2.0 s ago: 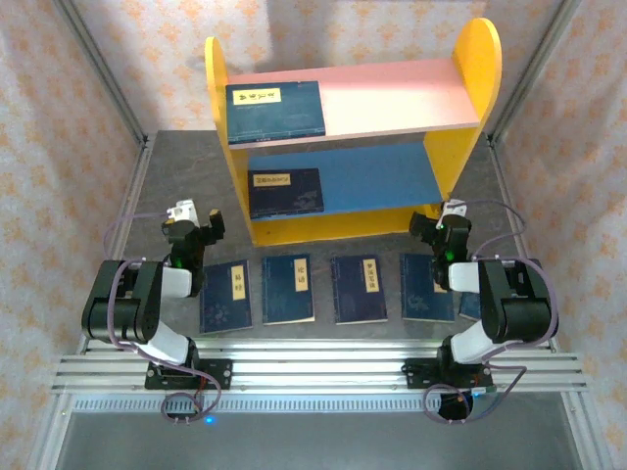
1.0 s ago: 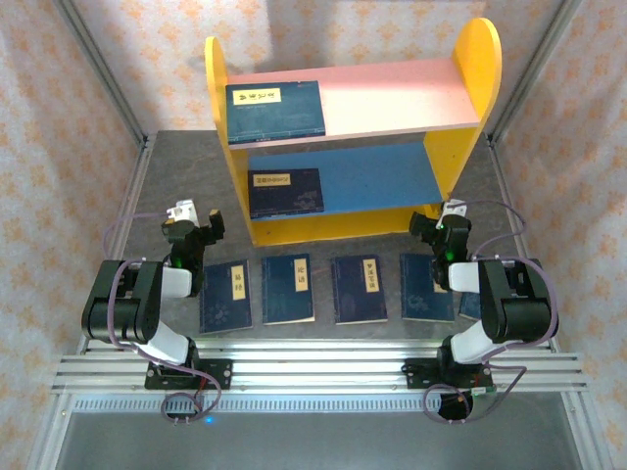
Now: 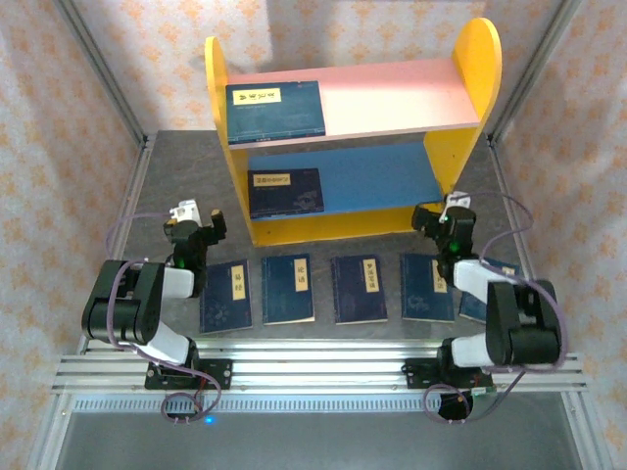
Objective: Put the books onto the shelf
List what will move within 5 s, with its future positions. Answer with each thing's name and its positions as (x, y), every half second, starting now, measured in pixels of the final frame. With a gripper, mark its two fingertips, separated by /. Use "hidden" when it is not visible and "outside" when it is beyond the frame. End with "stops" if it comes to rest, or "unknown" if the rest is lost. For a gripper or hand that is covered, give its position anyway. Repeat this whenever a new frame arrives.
robot's left gripper: (179, 219)/(213, 212) (147, 193)/(184, 174) (191, 244)/(225, 230) (228, 270)/(262, 262) (247, 278)/(277, 272) (255, 284)/(283, 278) (256, 287)/(284, 282) (259, 290)/(285, 286) (261, 291)/(287, 288) (274, 278)/(298, 274) (271, 277)/(293, 275)
robot's right gripper: (423, 209)/(456, 215) (415, 186)/(452, 193) (354, 234)/(384, 239) (315, 268)/(340, 269) (312, 279)/(328, 279) (307, 283)/(319, 283) (309, 288)/(317, 288) (309, 290)/(314, 290) (305, 289)/(308, 289) stops

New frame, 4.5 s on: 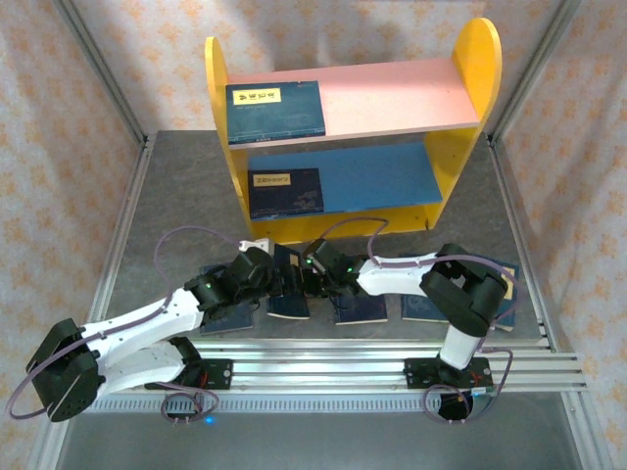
teal-blue book with yellow label: (287, 281) (286, 281) (284, 280) (287, 267) (302, 222) (303, 184) (310, 185) (312, 185) (312, 184) (312, 184) (315, 179)
robot's left gripper: (274, 278)/(298, 274) (271, 277)/(293, 275) (273, 278)/(284, 278) (281, 267)/(283, 267) (292, 226)/(295, 225) (298, 188)/(300, 187) (304, 191)/(306, 190) (305, 184)/(306, 183) (308, 184)/(310, 183) (300, 195)/(313, 188) (257, 194)/(278, 182)
robot's right gripper: (303, 288)/(305, 288) (301, 289)/(305, 289) (298, 289)/(308, 289) (322, 273)/(338, 273) (347, 236)/(367, 239) (337, 204)/(360, 216) (332, 191)/(349, 207) (332, 192)/(345, 207) (333, 195)/(338, 201) (339, 197)/(340, 198) (342, 182)/(343, 182)

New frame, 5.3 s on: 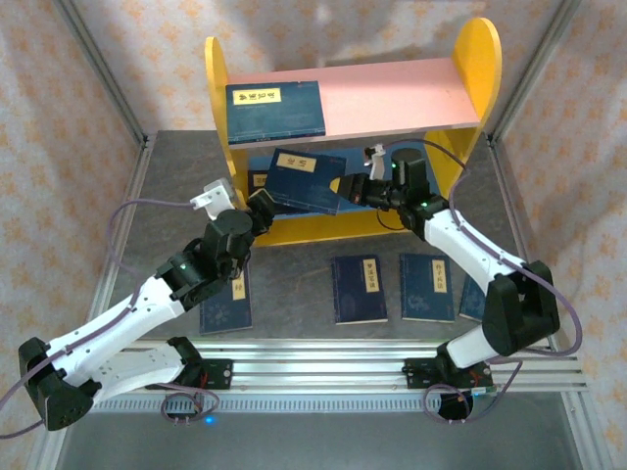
teal-blue book with yellow label: (305, 181) (297, 188) (293, 187) (289, 185) (286, 187) stops
robot's left gripper: (236, 204)/(261, 193) (231, 211)/(257, 202) stops
robot's right gripper: (334, 186)/(334, 186) (326, 188)/(327, 188) (321, 186)/(322, 186) (316, 182)/(317, 182) (314, 184)/(315, 184) (314, 187)/(314, 187) (313, 185)/(315, 186) (311, 182)/(314, 182) (311, 185)/(318, 185) (312, 185)/(321, 185) (316, 188)/(325, 188)

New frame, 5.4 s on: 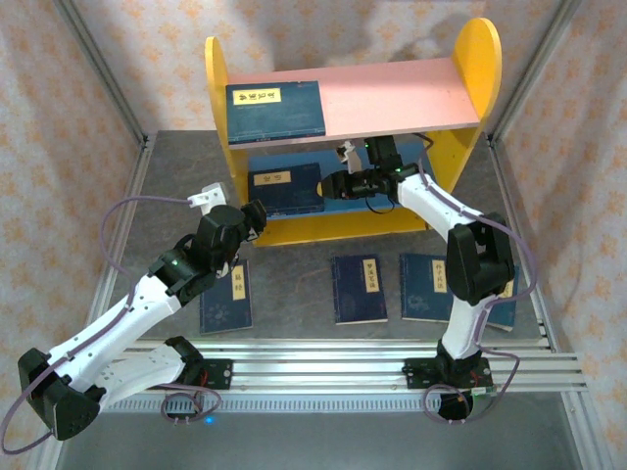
robot's left gripper: (229, 214)/(254, 205) (229, 214)/(255, 205) (230, 215)/(255, 205) (230, 215)/(255, 205) (230, 215)/(255, 205) (230, 215)/(255, 205) (230, 215)/(255, 205) (218, 232)/(244, 221) (206, 277)/(233, 265) (196, 303)/(222, 290) (214, 308)/(236, 299)
robot's right gripper: (319, 191)/(326, 191) (319, 192)/(325, 192) (317, 194)/(323, 194) (317, 194)/(323, 194) (316, 193)/(323, 193) (316, 193)/(323, 193) (316, 193)/(322, 193) (315, 192)/(324, 192) (330, 197)/(342, 196) (352, 223)/(368, 223) (332, 252)/(348, 250)

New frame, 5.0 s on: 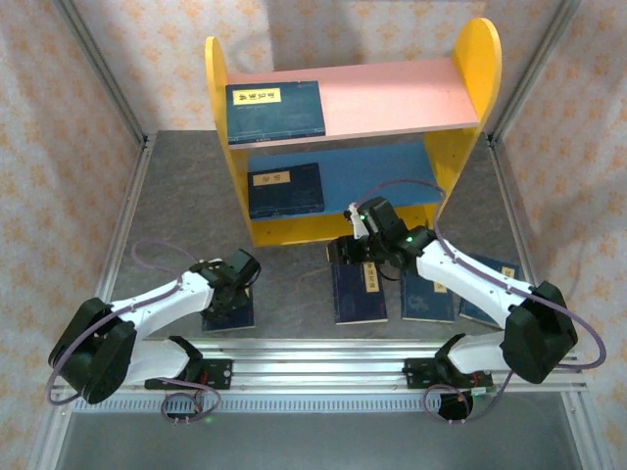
navy book with yellow label: (227, 296) (280, 286) (302, 282) (302, 282) (302, 282) (302, 282) (300, 282) (296, 283) stops
robot's left gripper: (214, 307)/(236, 299) (271, 294)/(291, 286) (265, 290)/(285, 280) (256, 296)/(277, 288) (256, 295)/(277, 289) (258, 295)/(279, 289) (259, 294)/(280, 289) (272, 284)/(292, 278) (269, 286)/(289, 281) (271, 286)/(291, 283) (275, 277)/(296, 274)
robot's right gripper: (331, 252)/(347, 250) (327, 268)/(342, 268) (326, 277)/(341, 278) (313, 276)/(325, 276) (317, 279)/(329, 279) (317, 281)/(329, 280) (317, 284)/(327, 283) (314, 285)/(325, 284) (312, 287)/(321, 286) stops

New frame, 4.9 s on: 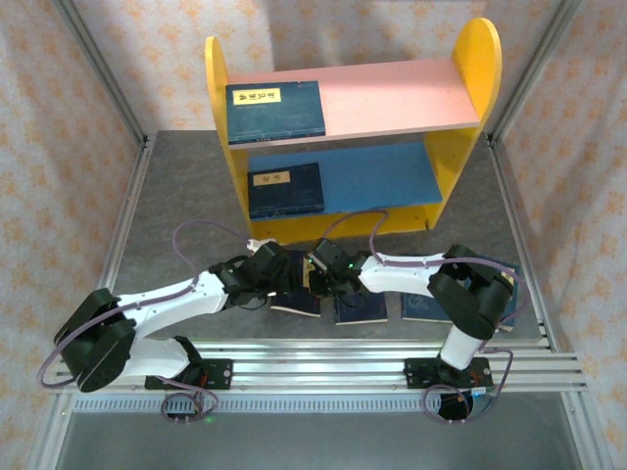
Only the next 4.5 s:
navy book with yellow label: (295, 282) (295, 282) (296, 284) (291, 283) (285, 282) (279, 281) (280, 274) (296, 232) (312, 119) (302, 34)
robot's left gripper: (274, 280)/(294, 277) (275, 280)/(289, 278) (272, 285)/(283, 282) (271, 292)/(281, 288) (278, 283)/(287, 278) (268, 282)/(272, 279) (271, 276)/(273, 276) (285, 240)/(286, 240) (284, 120)/(287, 122) (288, 53)/(291, 53)
robot's right gripper: (315, 287)/(319, 287) (315, 287)/(319, 287) (315, 287)/(319, 286) (313, 286)/(316, 286) (299, 289)/(302, 289) (296, 294)/(301, 293) (300, 287)/(311, 285) (332, 229)/(347, 228) (345, 202)/(361, 200) (353, 119)/(375, 116)

